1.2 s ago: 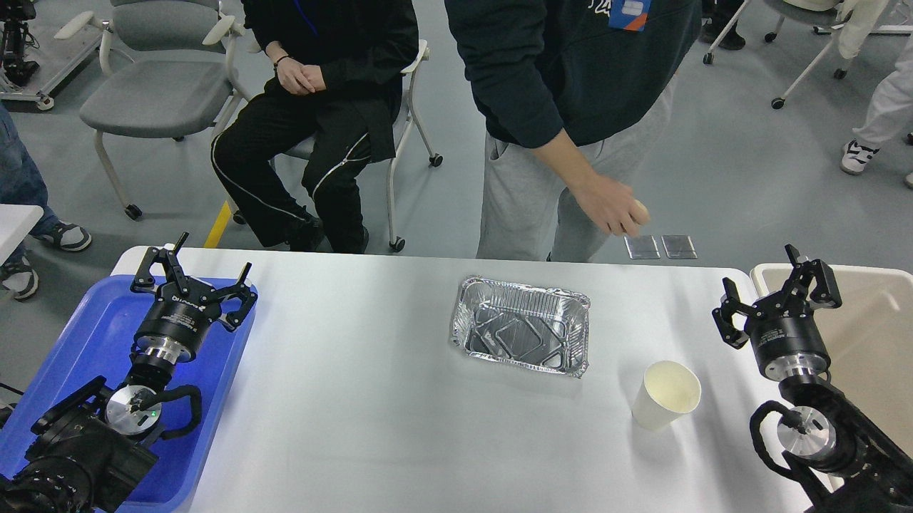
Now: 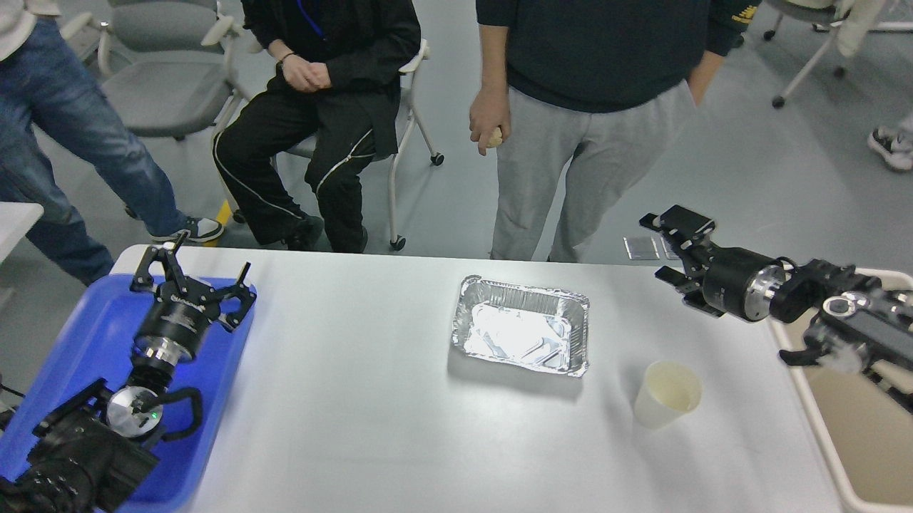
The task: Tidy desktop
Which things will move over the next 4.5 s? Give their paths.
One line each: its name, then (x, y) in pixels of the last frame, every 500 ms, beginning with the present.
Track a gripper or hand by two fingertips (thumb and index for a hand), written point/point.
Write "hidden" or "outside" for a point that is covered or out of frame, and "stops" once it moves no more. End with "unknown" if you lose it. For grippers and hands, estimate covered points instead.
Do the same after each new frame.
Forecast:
white paper cup: (665, 395) (665, 395) (665, 395) (672, 383) (683, 365) (753, 275) (866, 254) (877, 326) (875, 389) hidden
seated person's left hand: (312, 71)/(318, 88) (334, 60)/(340, 76) (344, 59)/(348, 76) (343, 66)/(348, 82) (338, 71)/(344, 88) stops
seated person's right hand: (307, 64)/(307, 81) (327, 54)/(328, 70) (335, 53)/(338, 68) (335, 58)/(337, 74) (331, 63)/(332, 80) stops
robot's right gripper: (635, 221)/(657, 263) (667, 356)/(717, 341) (684, 383)/(684, 383) (680, 387)/(680, 387) (683, 361)/(683, 361) (738, 246)/(738, 246) (892, 259)/(892, 259) outside outside outside

